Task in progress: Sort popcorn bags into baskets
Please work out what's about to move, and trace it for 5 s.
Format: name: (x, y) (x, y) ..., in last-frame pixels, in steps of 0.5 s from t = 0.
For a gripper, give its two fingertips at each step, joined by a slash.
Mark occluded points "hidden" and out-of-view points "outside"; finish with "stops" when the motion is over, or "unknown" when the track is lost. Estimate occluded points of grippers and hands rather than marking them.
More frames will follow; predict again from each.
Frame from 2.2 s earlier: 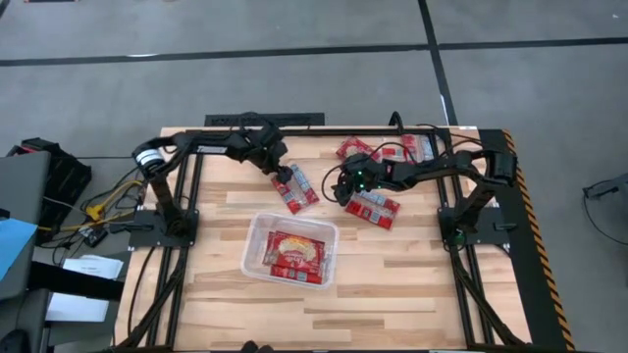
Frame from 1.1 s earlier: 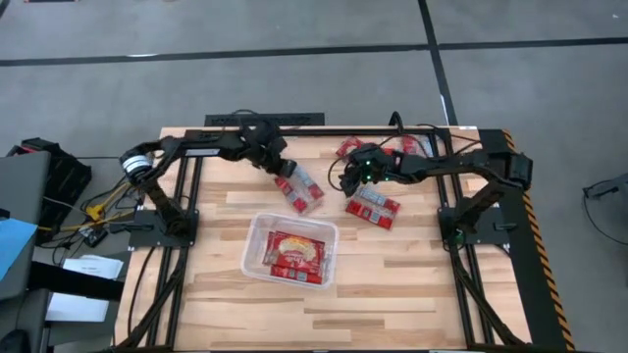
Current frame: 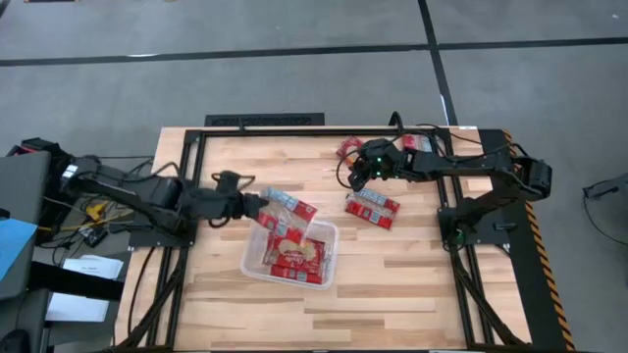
red popcorn bag: (285, 215) (295, 241) (299, 243) (301, 243) (301, 244) (301, 249) stops
robot's left gripper: (268, 201)/(268, 201) (280, 225)/(280, 225) (284, 224)/(284, 224) (287, 226)/(287, 226) (287, 228)/(287, 228) (286, 231)/(286, 231) (286, 235)/(286, 235) (286, 231)/(289, 230) (280, 225)/(294, 224) (270, 177)/(283, 178) (269, 159)/(279, 162)
robot's right gripper: (348, 169)/(353, 165) (350, 171)/(355, 167) (350, 170)/(355, 166) (351, 172)/(355, 167) (351, 172)/(355, 168) (351, 172)/(355, 168) (351, 172)/(355, 168) (351, 172)/(355, 168) (351, 172)/(355, 167) (388, 200)/(393, 196) (397, 221)/(402, 218)

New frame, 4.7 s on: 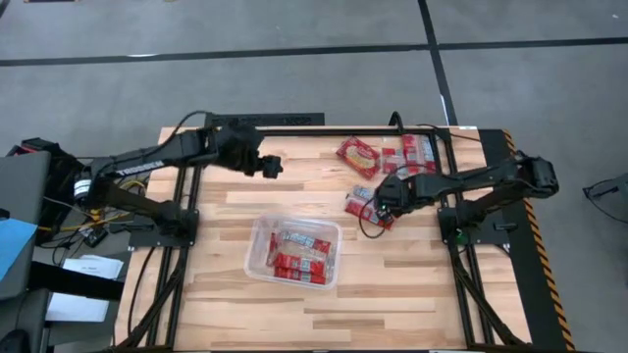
red popcorn bag: (372, 207) (361, 201) (324, 183) (299, 172) (297, 171) (302, 173) (309, 179) (313, 181) (318, 164) (306, 147) (296, 188)
robot's left gripper: (271, 166)/(283, 168) (270, 167)/(279, 169) (271, 170)/(279, 170) (266, 155)/(274, 156) (274, 154)/(283, 154) (281, 163)/(289, 164) (289, 177)/(294, 178) (294, 181)/(294, 181) (301, 160)/(301, 160) (301, 144)/(301, 144) (280, 189)/(280, 189)
robot's right gripper: (396, 206)/(401, 203) (388, 219)/(393, 216) (344, 199)/(348, 195) (330, 176)/(334, 173) (325, 172)/(329, 169) (318, 176)/(321, 172) (311, 187)/(314, 183) (311, 185)/(314, 181) (330, 167)/(333, 163) (347, 159)/(351, 155) (349, 164)/(353, 159)

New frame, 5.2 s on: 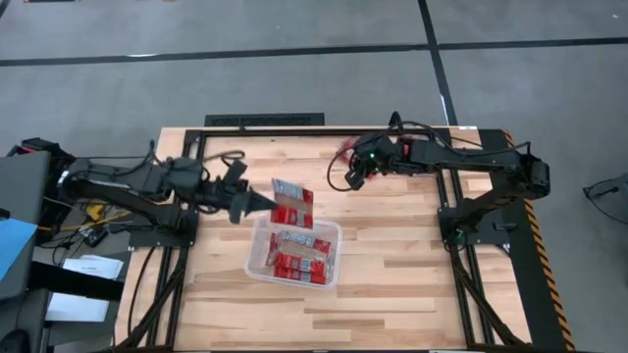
red popcorn bag: (292, 204) (297, 228) (302, 238) (306, 240) (306, 238) (300, 241) stops
red and yellow popcorn bag: (359, 157) (359, 157) (359, 157) (359, 157) (359, 157) (359, 157) (354, 159) (347, 162) (341, 164) (322, 176) (322, 178)
robot's left gripper: (278, 204)/(278, 204) (288, 239)/(288, 239) (293, 232)/(293, 232) (294, 230)/(294, 230) (295, 228)/(297, 230) (286, 223)/(290, 225) (274, 179)/(280, 179) (271, 163)/(278, 162) (268, 158)/(275, 157) (269, 167)/(277, 168) (281, 165)/(288, 165)
robot's right gripper: (350, 165)/(354, 161) (351, 177)/(355, 173) (353, 181)/(357, 176) (354, 178)/(358, 174) (355, 177)/(359, 172) (355, 177)/(359, 172) (374, 157)/(380, 154) (377, 151)/(377, 151) (358, 166)/(359, 165) (330, 182)/(330, 182) (334, 165)/(334, 165)

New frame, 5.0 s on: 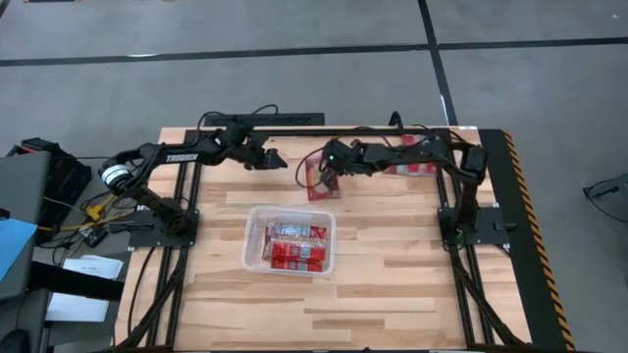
red and yellow popcorn bag: (322, 178) (306, 182) (304, 183) (304, 184) (306, 185) (307, 186) (306, 185) (306, 185) (309, 178) (301, 175) (286, 197)
robot's left gripper: (281, 165)/(288, 165) (283, 165)/(289, 163) (281, 162)/(288, 162) (278, 164)/(285, 164) (277, 167)/(284, 167) (275, 170)/(283, 170) (285, 182)/(292, 181) (292, 177)/(298, 178) (298, 176)/(298, 176) (290, 150)/(290, 150) (252, 193)/(252, 193)
robot's right gripper: (334, 165)/(334, 165) (325, 181)/(325, 180) (315, 182)/(316, 181) (318, 192)/(318, 192) (328, 190)/(329, 190) (321, 192)/(321, 191) (321, 196)/(321, 196) (321, 196)/(321, 196) (324, 190)/(325, 189) (349, 164)/(350, 162) (362, 167)/(363, 167)

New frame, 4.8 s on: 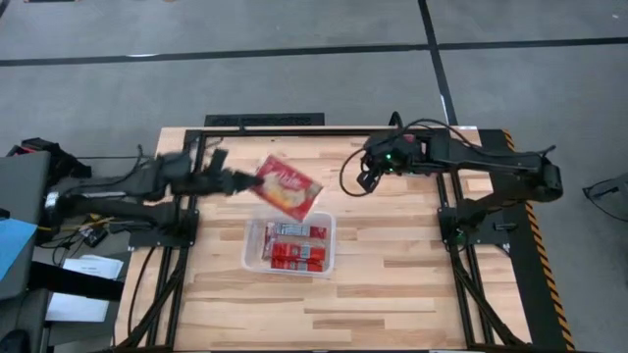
red and yellow popcorn bag: (286, 188) (286, 210) (288, 229) (299, 239) (303, 243) stops
red popcorn bag: (419, 154) (419, 154) (419, 154) (419, 154) (418, 154) (413, 156) (408, 158) (383, 166) (352, 176) (344, 180) (336, 184)
red popcorn bag: (403, 162) (403, 162) (403, 162) (403, 162) (403, 162) (399, 164) (395, 165) (375, 177) (350, 191) (348, 194) (346, 195)
robot's left gripper: (265, 176)/(265, 176) (256, 214)/(256, 214) (269, 224)/(269, 224) (278, 223)/(282, 221) (267, 203)/(270, 199) (247, 175)/(249, 172) (248, 177)/(250, 175) (247, 179)/(251, 178) (256, 166)/(264, 167) (290, 158)/(296, 158) (299, 171)/(305, 171)
robot's right gripper: (362, 162)/(363, 161) (359, 172)/(360, 170) (360, 172)/(360, 171) (361, 175)/(362, 173) (380, 161)/(380, 160) (415, 152)/(415, 152) (404, 164)/(405, 164) (352, 186)/(353, 185) (360, 165)/(361, 165) (357, 173)/(358, 173) (334, 178)/(334, 178)

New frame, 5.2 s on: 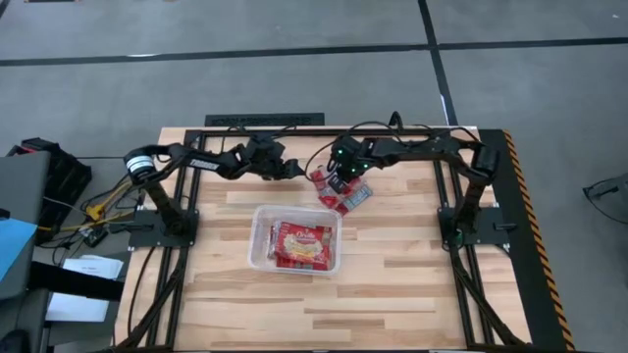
red popcorn bag: (335, 184) (335, 184) (334, 185) (324, 187) (314, 189) (312, 188) (314, 189) (317, 189) stops
robot's left gripper: (298, 173)/(305, 172) (296, 174)/(304, 172) (297, 177)/(305, 175) (298, 178)/(306, 177) (298, 183)/(306, 182) (301, 177)/(306, 177) (280, 168)/(288, 172) (285, 180)/(296, 185) (292, 184)/(302, 188) stops
robot's right gripper: (337, 178)/(338, 177) (335, 174)/(335, 174) (332, 179)/(332, 178) (328, 171)/(328, 171) (328, 188)/(328, 188) (323, 186)/(323, 186) (324, 191)/(324, 190) (327, 195)/(328, 194) (328, 201)/(328, 200) (319, 190)/(319, 190) (324, 181)/(324, 181)

